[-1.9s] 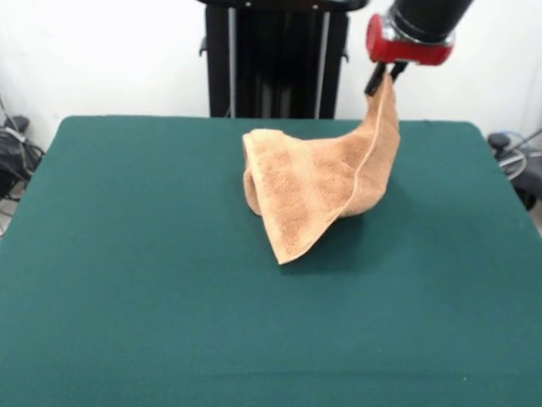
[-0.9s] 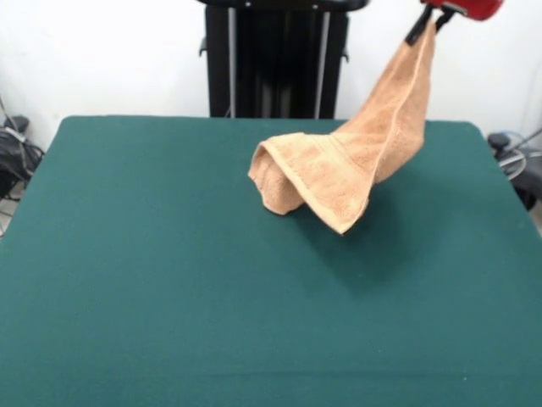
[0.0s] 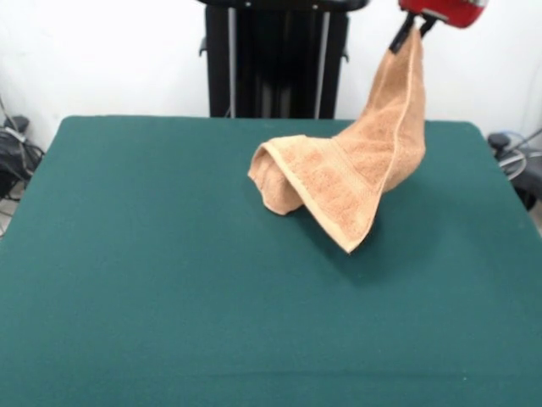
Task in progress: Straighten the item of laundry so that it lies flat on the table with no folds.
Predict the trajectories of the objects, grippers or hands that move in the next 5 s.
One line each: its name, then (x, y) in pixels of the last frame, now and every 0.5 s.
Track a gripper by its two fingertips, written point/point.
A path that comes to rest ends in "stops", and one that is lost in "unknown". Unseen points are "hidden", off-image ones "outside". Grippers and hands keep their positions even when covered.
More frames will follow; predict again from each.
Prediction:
orange towel: (349, 159) (347, 158) (326, 166) (296, 177) (298, 184) (300, 188) (287, 190) (272, 187) (262, 184) (232, 175) (208, 178)
gripper: (399, 55)/(399, 55) (397, 54)/(397, 54) (317, 54)/(317, 54) (259, 92)/(259, 92) (278, 114)/(278, 114) (279, 123)/(279, 123) (232, 125)/(232, 125) (213, 126)/(213, 126) (202, 124)/(202, 124) (161, 116)/(161, 116) (135, 110)/(135, 110)

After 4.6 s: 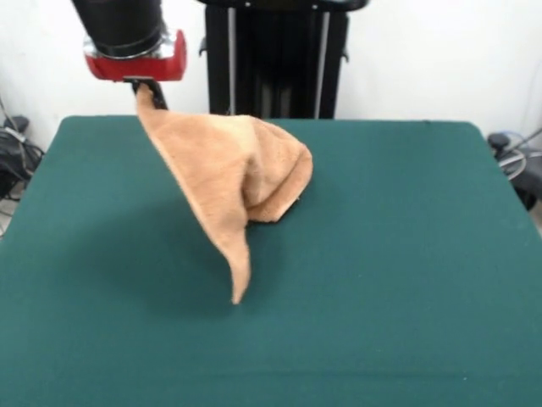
orange towel: (227, 175) (203, 179) (189, 179) (154, 161) (133, 128) (129, 121) (132, 127) (133, 127) (134, 127) (138, 127) (154, 125)
gripper: (155, 114)/(155, 114) (131, 110)/(131, 110) (118, 107)/(118, 107) (93, 53)/(93, 53) outside (104, 8)/(104, 8) (124, 14)/(124, 14) (123, 14)/(123, 14) (125, 15)/(125, 15) (135, 19)/(135, 19) (212, 49)/(212, 49)

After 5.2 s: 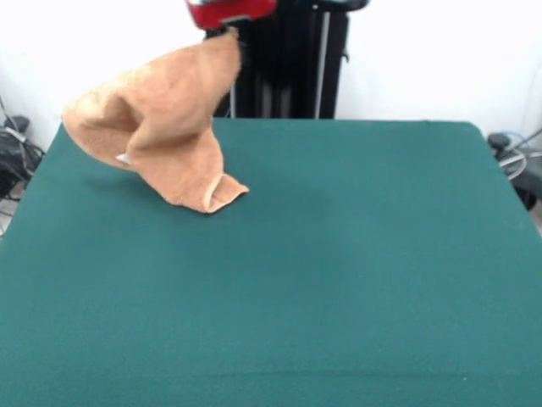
orange towel: (167, 124) (185, 124) (195, 125) (203, 124) (219, 122) (234, 120) (242, 118) (250, 115) (269, 115) (296, 122) (317, 131)
gripper: (243, 62)/(243, 62) (287, 85)/(287, 85) (295, 88)/(295, 88) (300, 89)/(300, 89) (325, 98)/(325, 98) (341, 100)/(341, 100) (348, 96)/(348, 96) (352, 90)/(352, 90) (364, 81)/(364, 81) (378, 72)/(378, 72) (381, 61)/(381, 61)

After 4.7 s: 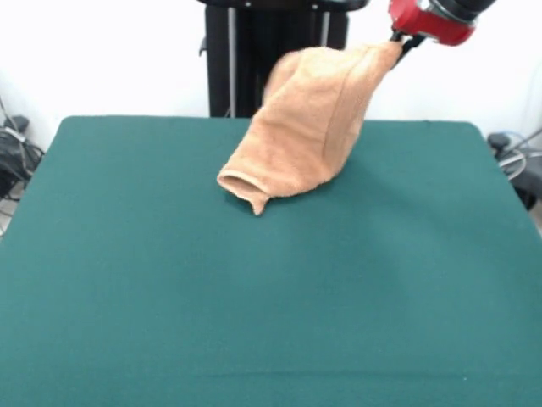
orange towel: (307, 125) (323, 136) (316, 135) (312, 131) (311, 129) (313, 128) (314, 128) (312, 127) (310, 126) (308, 125) (305, 119)
gripper: (380, 68)/(380, 68) (376, 57)/(376, 57) (339, 64)/(339, 64) (326, 54)/(326, 54) (328, 54)/(328, 54) (330, 52)/(330, 52) (332, 50)/(332, 50) (329, 48)/(329, 48) (318, 50)/(318, 50) (314, 49)/(314, 49) (322, 54)/(296, 38)

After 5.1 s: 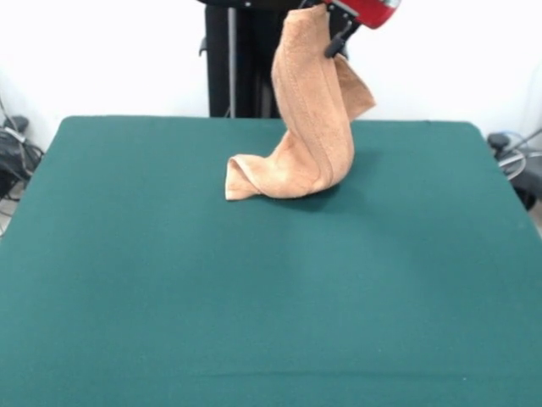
orange towel: (303, 117) (304, 117) (306, 118) (316, 127) (322, 132) (322, 134) (345, 155) (361, 189) (363, 202) stops
gripper: (322, 54)/(295, 38) (322, 54)/(296, 38) (323, 54)/(296, 38) (353, 60)/(327, 46) (368, 60)/(343, 46) (366, 60)/(341, 45) (361, 44)/(340, 26) (366, 37)/(346, 18) (342, 40)/(319, 21) (321, 51)/(295, 33) (321, 79)/(294, 64)

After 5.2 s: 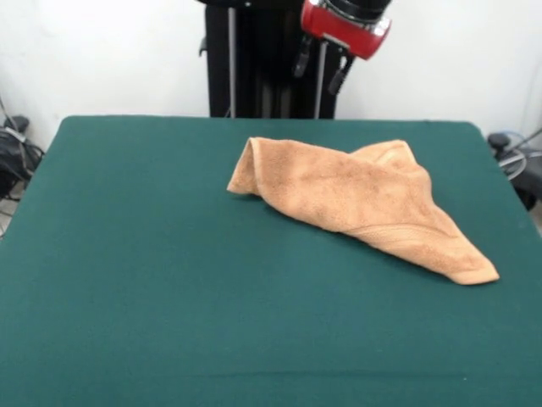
gripper: (329, 90)/(302, 78) (347, 96)/(319, 86) (343, 121)/(315, 115) (352, 138)/(323, 138) (384, 127)/(356, 131) (394, 115)/(364, 122) (380, 99)/(351, 106) (372, 92)/(343, 101) (370, 95)/(342, 104) (355, 90)/(328, 100) (311, 61)/(286, 73)

